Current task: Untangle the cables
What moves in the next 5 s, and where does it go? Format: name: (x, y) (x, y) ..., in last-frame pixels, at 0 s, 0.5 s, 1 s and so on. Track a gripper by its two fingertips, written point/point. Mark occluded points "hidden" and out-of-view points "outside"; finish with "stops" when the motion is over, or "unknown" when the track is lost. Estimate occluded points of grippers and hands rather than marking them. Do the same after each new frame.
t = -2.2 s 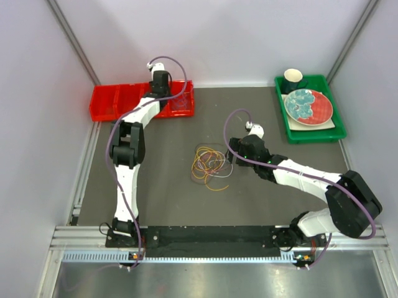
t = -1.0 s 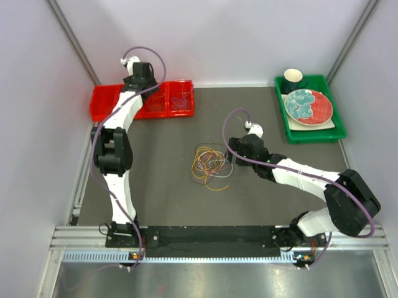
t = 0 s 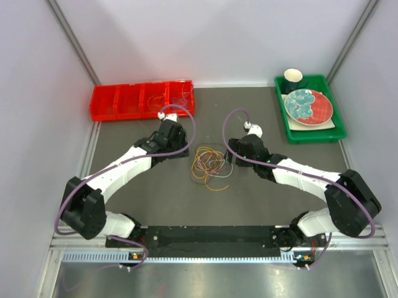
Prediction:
dark brown cable: (208, 163) (208, 163) (208, 163) (208, 163) (208, 163) (208, 163) (208, 163) (208, 163) (207, 159) (204, 147) (197, 138)
robot's left gripper: (176, 153)/(188, 151) (185, 171)/(194, 170) (189, 172)/(195, 171) (195, 170)/(195, 170) (199, 109)/(199, 109) (185, 153)/(199, 152) (188, 166)/(200, 165) (189, 174)/(197, 173) (195, 174)/(195, 174) (195, 134)/(195, 134) (182, 131)/(182, 131)

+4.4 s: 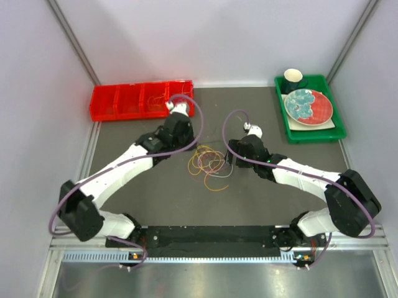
dark brown cable: (205, 148) (198, 140) (192, 156) (187, 183) (187, 184) (187, 184) (186, 184) (185, 185) (186, 179) (190, 159) (192, 138)
robot's left gripper: (196, 143)/(196, 143) (183, 129)/(183, 129) (178, 144)/(188, 143) (161, 170)/(182, 168) (144, 172)/(166, 169) (140, 170)/(162, 166) (139, 170)/(161, 166) (133, 169)/(155, 164) (127, 168)/(148, 161) stops
robot's right gripper: (226, 158)/(245, 159) (226, 158)/(245, 159) (226, 158)/(245, 159) (220, 160)/(237, 159) (188, 176)/(206, 170) (182, 178)/(201, 173) (188, 180)/(203, 175) (192, 180)/(199, 178) (195, 179)/(195, 178) (191, 171)/(192, 171) (186, 120)/(187, 120)

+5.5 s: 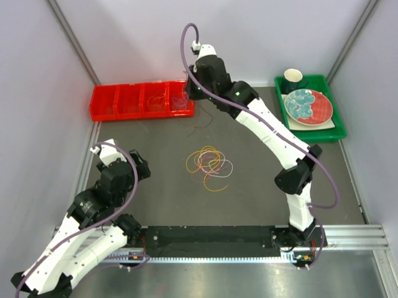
dark brown cable: (199, 114) (177, 81) (179, 87) (180, 93) (181, 96) (181, 98) (182, 99) (182, 99) (182, 99) hidden hidden
robot's left gripper: (125, 168)/(146, 161) (127, 169)/(147, 162) (128, 169)/(147, 162) (127, 169)/(146, 162) (128, 169)/(147, 162) (128, 169)/(147, 162) (137, 166)/(154, 161) (164, 148)/(177, 145) (169, 122)/(179, 119) (170, 112)/(179, 109) (175, 106)/(184, 103)
robot's right gripper: (185, 89)/(185, 89) (171, 67)/(171, 67) (175, 63)/(175, 63) (173, 76)/(173, 76) (170, 83)/(171, 83) (168, 86)/(181, 85) (191, 87)/(207, 87) (222, 141)/(234, 142) (221, 143)/(230, 144) (221, 144)/(229, 145) (220, 144)/(227, 145)

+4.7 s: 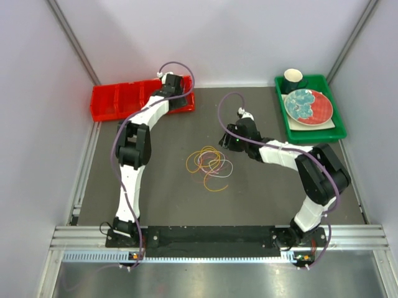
red compartment bin: (142, 99) (142, 98) (142, 100) (144, 105) (154, 108) stops
robot's left gripper: (173, 108)/(182, 105) (177, 101)/(185, 98) (179, 105)/(187, 101) (182, 113)/(190, 109) (194, 115)/(202, 109) (193, 105)/(206, 98) (179, 110)/(196, 105) (168, 150)/(184, 148) (177, 156)/(190, 156) (186, 158)/(200, 157) (192, 146)/(206, 147)
robot's right gripper: (220, 143)/(228, 144) (219, 144)/(226, 146) (219, 145)/(225, 146) (218, 146)/(224, 147) (217, 146)/(223, 147) (216, 145)/(222, 147) (222, 143)/(230, 144) (230, 145)/(239, 146) (230, 148)/(239, 149) stops

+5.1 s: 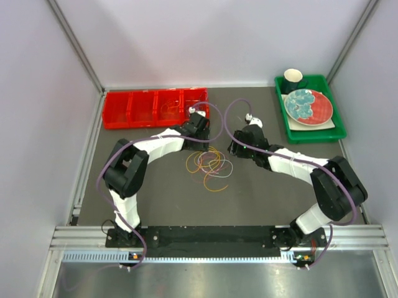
yellow cable: (206, 165) (206, 165) (208, 151) (208, 133) (200, 99) (188, 119) (165, 111) (144, 102) (141, 104) (143, 109) (145, 109)
thin pink-red cable: (208, 167) (208, 167) (208, 166) (207, 163) (208, 157) stops
robot's left gripper: (192, 147)/(205, 149) (191, 154)/(201, 155) (200, 147)/(200, 147) (203, 110)/(203, 110) (185, 83)/(185, 83) (177, 107)/(177, 107) (144, 103)/(144, 103) (126, 88)/(126, 88) (122, 82)/(122, 82) (132, 104)/(132, 104) (136, 98)/(136, 98)

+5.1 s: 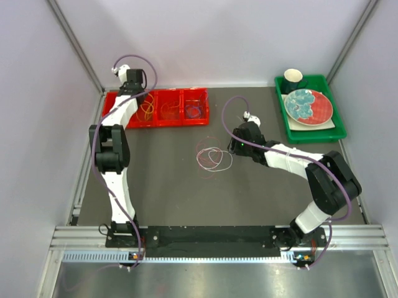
thin pink-red cable: (208, 157) (208, 157) (208, 157) (208, 157) (208, 157) (208, 157) (208, 157) (187, 151) (165, 166) (158, 175) (158, 175)
robot's left gripper: (137, 98)/(137, 97) (133, 101)/(145, 94) (154, 108)/(167, 105) (177, 143)/(187, 142) (190, 164)/(200, 163) (194, 169)/(201, 168) (198, 164)/(198, 164) (177, 139)/(177, 139) (150, 162)/(170, 159) (162, 165)/(176, 164) (164, 166)/(174, 165)

